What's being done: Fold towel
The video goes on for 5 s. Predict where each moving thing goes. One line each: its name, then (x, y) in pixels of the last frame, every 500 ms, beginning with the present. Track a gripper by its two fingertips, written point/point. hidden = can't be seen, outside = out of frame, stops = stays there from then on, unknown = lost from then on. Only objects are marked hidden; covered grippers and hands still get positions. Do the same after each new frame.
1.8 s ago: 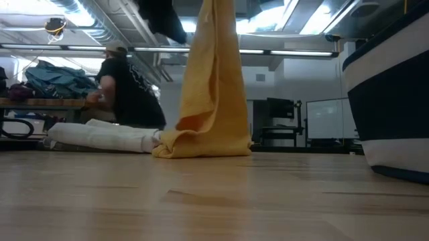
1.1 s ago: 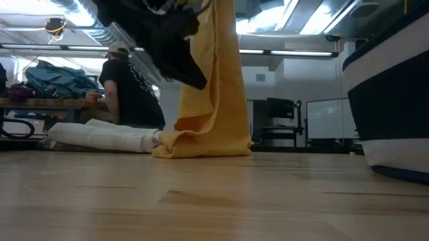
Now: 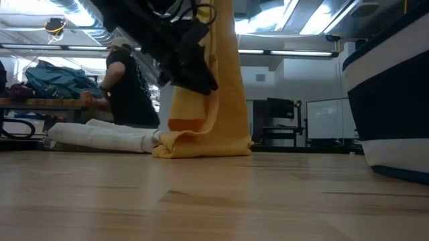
robot's left gripper: (210, 92)/(216, 88) (195, 104)/(201, 102) (204, 92)/(212, 87) (201, 83)/(210, 79) (187, 93)/(196, 91) (179, 102)/(189, 100) (179, 120)/(188, 109) (186, 115)/(193, 103) (203, 106)/(208, 94) (205, 98)/(209, 85) (209, 76)/(209, 75)

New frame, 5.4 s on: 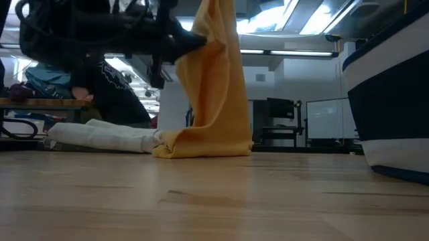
yellow towel: (212, 84) (207, 75) (195, 72) (197, 70) (223, 75) (228, 77) (225, 78) stops
robot's left gripper: (205, 40)/(205, 40) outside outside outside outside outside outside outside outside outside outside

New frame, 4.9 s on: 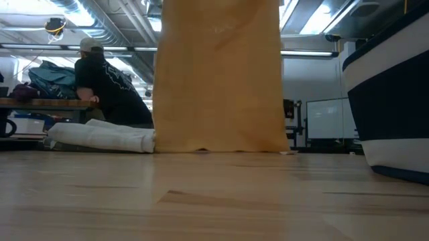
yellow towel: (220, 78) (232, 79) (241, 80) (241, 79) (241, 78) (241, 78) (237, 79) (228, 77) (214, 77) (198, 77) (202, 80)

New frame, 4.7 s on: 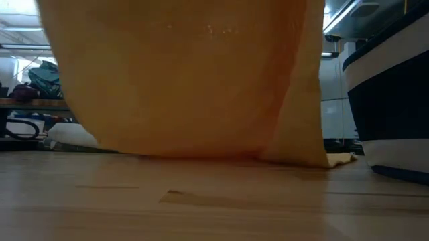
yellow towel: (192, 78) (208, 82) (221, 85) (222, 88) (216, 93) (212, 104) (214, 109) (231, 104) (229, 100) (222, 99) (243, 98)

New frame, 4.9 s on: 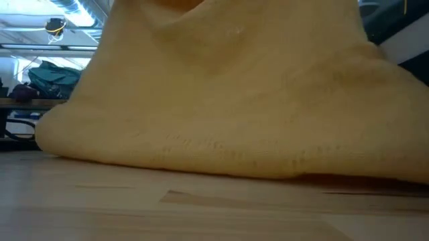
yellow towel: (238, 99) (262, 95) (271, 96) (263, 102) (265, 107) (272, 106) (276, 108) (275, 113) (267, 111) (262, 118) (275, 130)
robot's left gripper: outside outside outside outside (160, 5)/(160, 5) (172, 23)/(172, 23) (171, 28)/(171, 28) (173, 26)/(173, 26) (122, 65)/(122, 65) (92, 90)/(92, 90) (86, 97)/(85, 96)
robot's right gripper: outside outside outside outside (335, 2)/(335, 3) (351, 12)/(351, 12) outside (342, 3)/(342, 4) (354, 7)/(353, 8) (360, 30)/(360, 30) (366, 31)/(364, 39)

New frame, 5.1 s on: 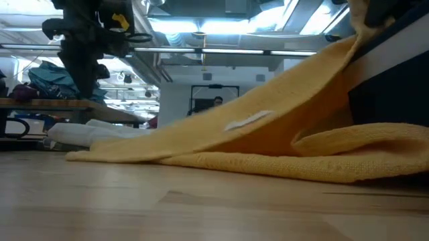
yellow towel: (279, 133) (282, 129) (285, 125) (284, 132) (283, 134) (282, 134) (282, 135) (282, 135) (279, 135) (275, 135) (267, 139)
navy and white striped basket: (392, 97) (392, 97) (392, 97) (392, 97) (391, 97) (389, 96) (388, 96) (388, 95) (385, 95) (383, 95) (379, 94)
robot's left gripper: (88, 98)/(85, 95) (132, 84)/(130, 78) (134, 94)/(131, 89) (136, 104)/(132, 98) (142, 122)/(138, 117) (148, 128)/(144, 124) (157, 122)/(154, 118) stops
robot's right gripper: (370, 27)/(368, 39) outside/(354, 20) outside (372, 0)/(370, 24) (380, 34)/(382, 56) (358, 37)/(361, 57) (357, 37)/(362, 57) (372, 45)/(380, 66) (352, 33)/(357, 55) (343, 34)/(349, 55) (327, 52)/(335, 70)

